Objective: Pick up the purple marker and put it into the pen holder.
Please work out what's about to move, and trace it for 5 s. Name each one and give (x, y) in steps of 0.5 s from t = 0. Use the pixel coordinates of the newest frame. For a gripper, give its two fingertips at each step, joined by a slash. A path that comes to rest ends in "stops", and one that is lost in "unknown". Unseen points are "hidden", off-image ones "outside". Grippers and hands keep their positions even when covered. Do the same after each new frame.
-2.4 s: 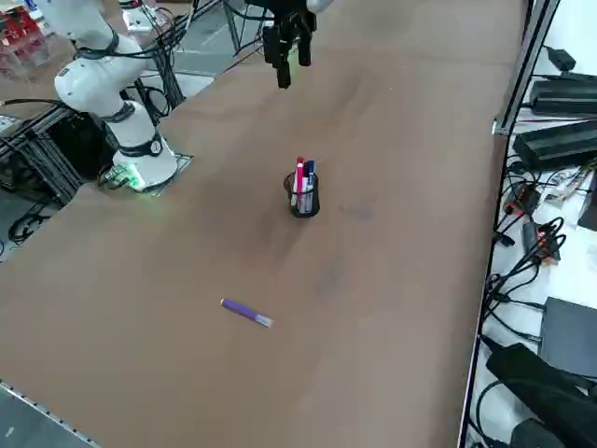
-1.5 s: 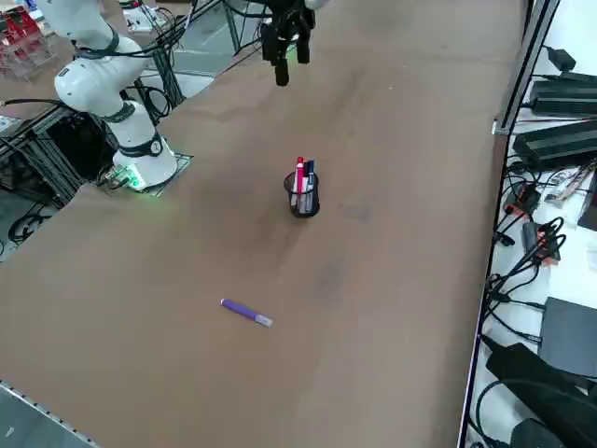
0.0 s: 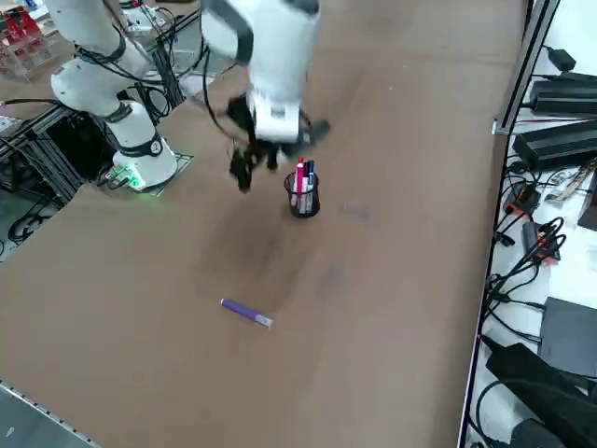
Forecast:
purple marker: (246, 313) (246, 313) (246, 313) (246, 313) (246, 313) (246, 313) (252, 296) (264, 262) (276, 229) (285, 205) (292, 192)
gripper: (243, 189)/(271, 169) (257, 274)/(284, 248) (236, 332)/(262, 302) (249, 334)/(274, 304) (256, 329)/(278, 302) (257, 331)/(276, 308) (265, 326)/(270, 320) (266, 324)/(270, 320) (275, 279)/(279, 274) (303, 213)/(309, 211) (305, 198)/(311, 199)

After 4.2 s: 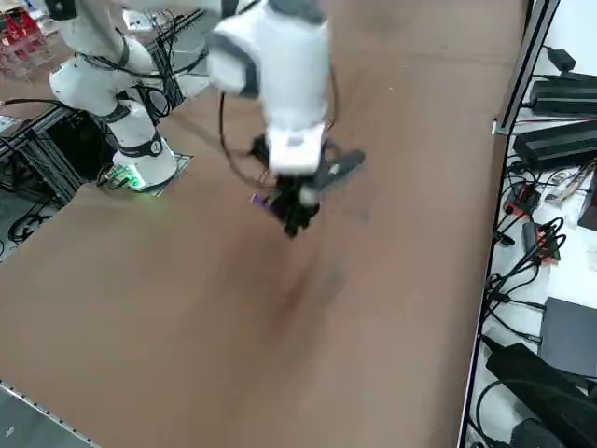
purple marker: (282, 212) (288, 198) (295, 185) (301, 172) (299, 174) (298, 176) (298, 178) (298, 180) (297, 183) (295, 187) (294, 189)
gripper: (293, 234)/(298, 231) (304, 205)/(310, 205) (305, 187)/(311, 189) (302, 163)/(307, 166) (295, 161)/(300, 164) (289, 154)/(294, 157) (291, 159)/(296, 161) (290, 158)/(297, 162) (278, 156)/(301, 171) (281, 132)/(309, 153) (286, 120)/(318, 141)

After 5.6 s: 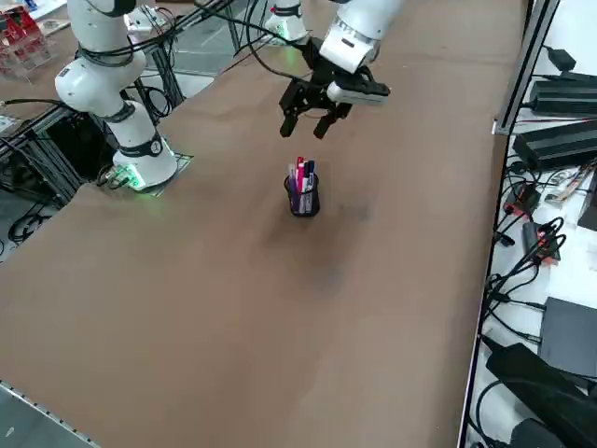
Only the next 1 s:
gripper: (284, 135)/(317, 137) (301, 137)/(330, 121) (317, 97)/(335, 75)

